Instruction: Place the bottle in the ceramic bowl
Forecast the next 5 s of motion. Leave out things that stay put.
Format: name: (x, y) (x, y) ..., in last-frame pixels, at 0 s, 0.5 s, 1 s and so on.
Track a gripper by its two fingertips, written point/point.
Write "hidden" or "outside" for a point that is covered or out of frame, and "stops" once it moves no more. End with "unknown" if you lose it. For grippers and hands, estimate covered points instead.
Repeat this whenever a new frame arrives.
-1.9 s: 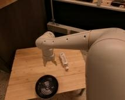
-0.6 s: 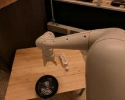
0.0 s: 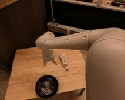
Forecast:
robot's right gripper: (44, 66)/(56, 65) (44, 65)/(56, 63) (48, 59)/(58, 55) (48, 57)/(58, 54) (48, 58)/(58, 54) (50, 55)/(59, 51) (53, 52)/(61, 48) (54, 54)/(62, 49) (56, 56)/(64, 52) (56, 57)/(65, 54) (57, 59)/(65, 56)

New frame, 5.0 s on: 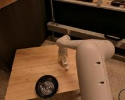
clear plastic bottle with white label: (64, 61) (64, 61) (63, 62) (58, 60) (53, 58) (51, 59) (48, 60) (43, 66) (39, 75) (39, 81) (41, 85)
robot's right gripper: (57, 59)/(65, 56) (57, 61)/(65, 58) (58, 61)/(62, 59) (57, 57)/(57, 57) (50, 57)/(50, 56) (47, 57)/(47, 57) (46, 58)/(46, 57) (40, 64)/(41, 64) (35, 74)/(35, 74) (35, 82)/(35, 81) (36, 85)/(37, 84)

